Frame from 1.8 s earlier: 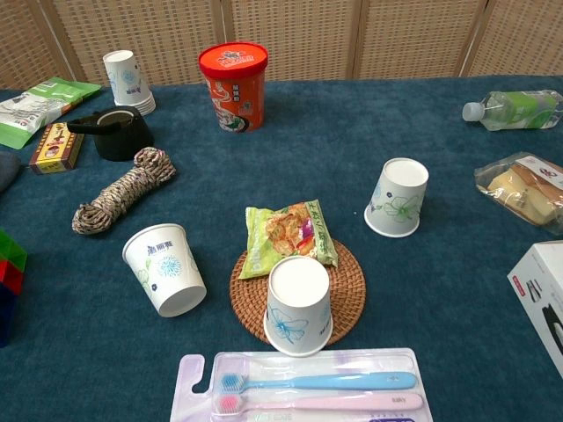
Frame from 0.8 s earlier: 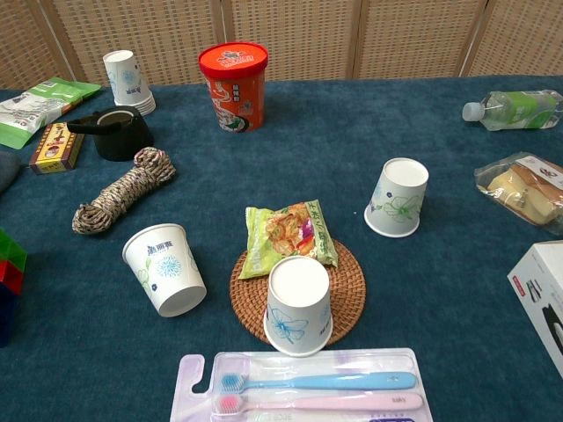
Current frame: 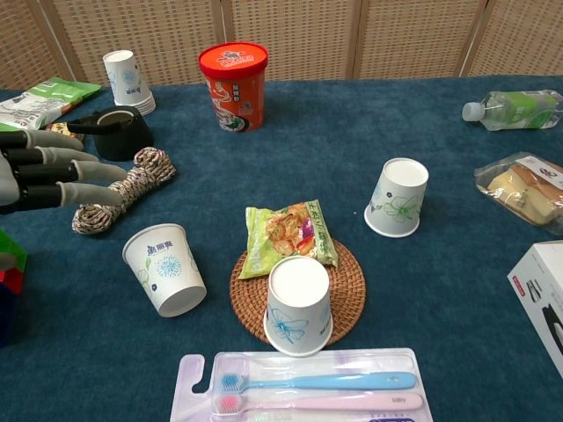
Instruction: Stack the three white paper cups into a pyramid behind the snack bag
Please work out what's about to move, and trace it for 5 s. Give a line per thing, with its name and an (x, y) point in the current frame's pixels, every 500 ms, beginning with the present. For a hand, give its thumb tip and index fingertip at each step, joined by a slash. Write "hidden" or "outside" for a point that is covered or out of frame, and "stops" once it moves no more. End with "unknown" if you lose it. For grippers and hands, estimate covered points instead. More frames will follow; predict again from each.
white paper cup with green fern print: (165, 269) (165, 269) (165, 269) (165, 269) (164, 269) (166, 270) (156, 237) (145, 195) (162, 192) (175, 203) (173, 206)
left robot hand: (14, 261)/(121, 200) (63, 286)/(162, 231) (107, 298)/(203, 247) (129, 305)/(221, 256) (143, 305)/(212, 269) (153, 302)/(204, 271) (148, 258)/(189, 221) (140, 202)/(166, 161) (158, 177)/(177, 143) (180, 155)/(199, 112) (137, 145)/(170, 83)

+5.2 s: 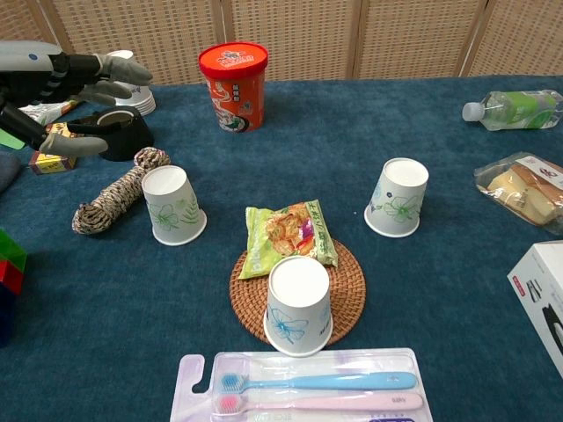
white paper cup with green fern print: (173, 206) (173, 206) (173, 206) (173, 206) (173, 206) (165, 200) (161, 193) (180, 169) (243, 150) (297, 158) (321, 178)
left robot hand: (106, 146)/(150, 78) (63, 196)/(130, 129) (114, 222)/(177, 158) (137, 221)/(194, 166) (159, 216)/(203, 179) (167, 204)/(186, 196) (172, 191)/(181, 188) (191, 164)/(200, 160) (255, 143)/(263, 141) (312, 154)/(319, 150) (322, 170)/(347, 150)

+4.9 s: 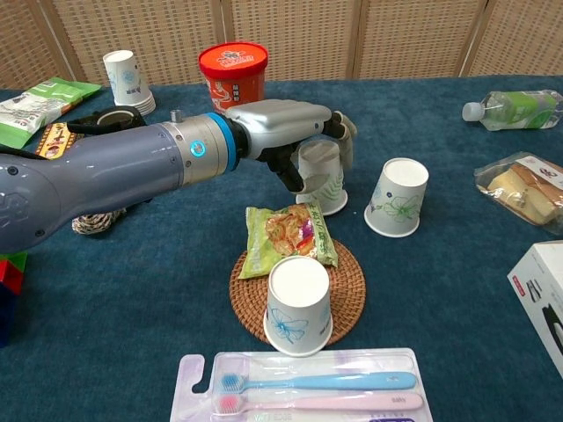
white paper cup with blue flower print: (298, 306) (298, 306) (298, 306) (298, 306) (298, 306) (298, 306) (298, 306) (292, 289) (268, 238) (209, 170) (202, 153)
left robot hand: (327, 178)/(347, 168) (302, 135)/(348, 80) (213, 128)/(275, 68) (209, 200)/(297, 140) (219, 290)/(334, 232) (259, 316)/(370, 265) (287, 325)/(391, 278) (306, 311)/(344, 294) (291, 256)/(310, 247) (228, 176)/(248, 164) (222, 153)/(240, 138)

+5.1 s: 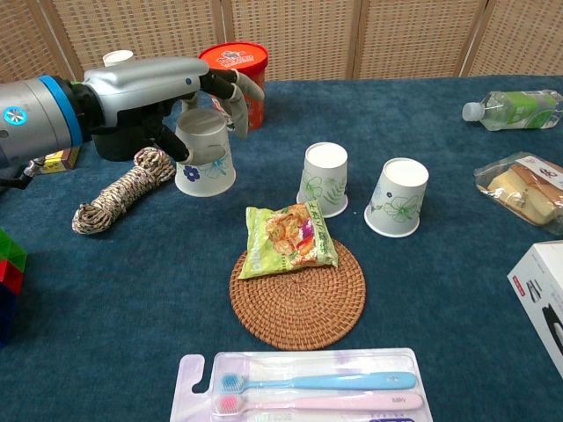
white paper cup with blue flower print: (204, 152) (229, 163) (252, 174) (260, 178) (260, 178) (260, 178) (262, 177) (268, 173) (272, 174) (276, 175) (277, 175)
left robot hand: (224, 152)/(241, 136) (247, 166)/(265, 148) (254, 176)/(288, 135) (239, 180)/(286, 125) (242, 184)/(285, 139) (257, 183)/(286, 157) (264, 180)/(284, 160) (275, 177)/(292, 159) (283, 177)/(299, 160) (283, 175)/(309, 145) (255, 140)/(288, 102)

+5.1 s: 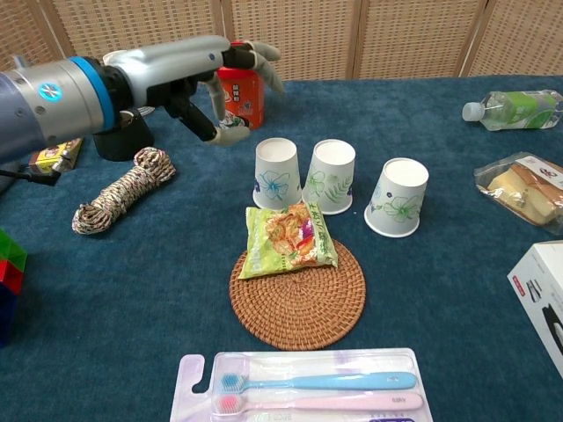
white paper cup with green flower print: (398, 198) (398, 198) (398, 198) (398, 198) (398, 198) (398, 198) (398, 198) (398, 199) (406, 202) (406, 191) (392, 155)
left robot hand: (248, 132)/(282, 92) (121, 75)/(164, 24) (5, 64)/(55, 5) outside outside outside outside outside outside outside outside
right robot hand: outside outside outside (547, 180)/(481, 105) (468, 196)/(400, 128) (422, 205)/(360, 145) (422, 207)/(366, 159) (420, 207)/(373, 175) (419, 201)/(384, 184) (420, 189)/(384, 173) (407, 150)/(369, 136)

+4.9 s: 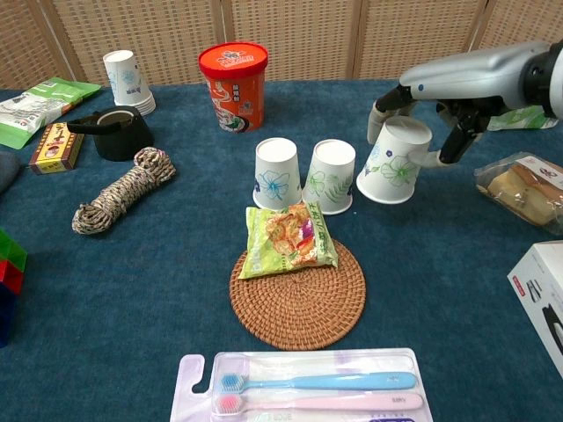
white paper cup with green flower print: (394, 160) (382, 134) (364, 118) (327, 119) (310, 123) stops
right robot hand: (410, 156)/(372, 142) (397, 127)/(357, 117) (378, 111)/(338, 103) (338, 111)/(301, 105) (316, 114)/(282, 110) (316, 116)/(282, 111) (321, 115)/(278, 102) (325, 109)/(274, 88) (337, 83)/(285, 58) (398, 32)/(352, 13) (501, 0)/(457, 0)

